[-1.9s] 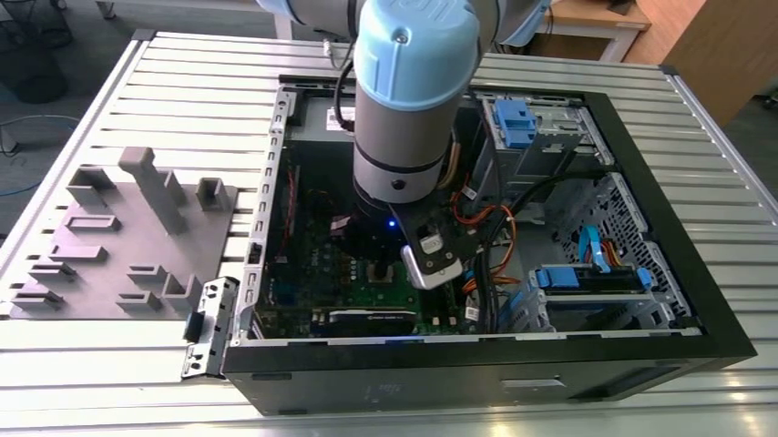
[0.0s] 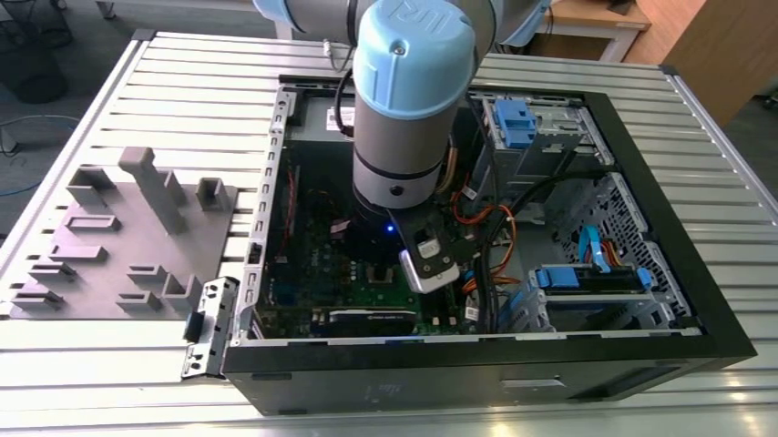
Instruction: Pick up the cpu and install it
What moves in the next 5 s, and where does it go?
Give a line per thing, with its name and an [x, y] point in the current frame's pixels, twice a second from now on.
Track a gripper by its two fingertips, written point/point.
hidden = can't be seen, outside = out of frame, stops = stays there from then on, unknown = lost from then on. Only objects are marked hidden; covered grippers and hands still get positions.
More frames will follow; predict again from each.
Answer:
gripper: [386, 278]/[386, 278] [387, 277]/[386, 277] [387, 273]/[386, 273] [387, 269]/[387, 269] [388, 266]/[387, 266] [388, 265]/[387, 265] [388, 265]/[387, 265] [388, 260]/[388, 260] stops

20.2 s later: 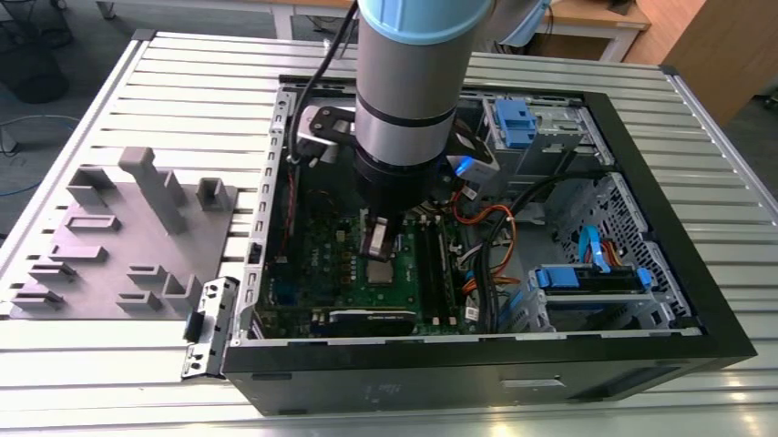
gripper: [387, 257]/[387, 257] [391, 255]/[390, 256] [391, 255]/[391, 256] [392, 255]/[391, 256] [396, 255]/[396, 256] [399, 256]/[399, 256] [403, 254]/[403, 255] [403, 247]/[403, 248] [405, 241]/[405, 241] stops

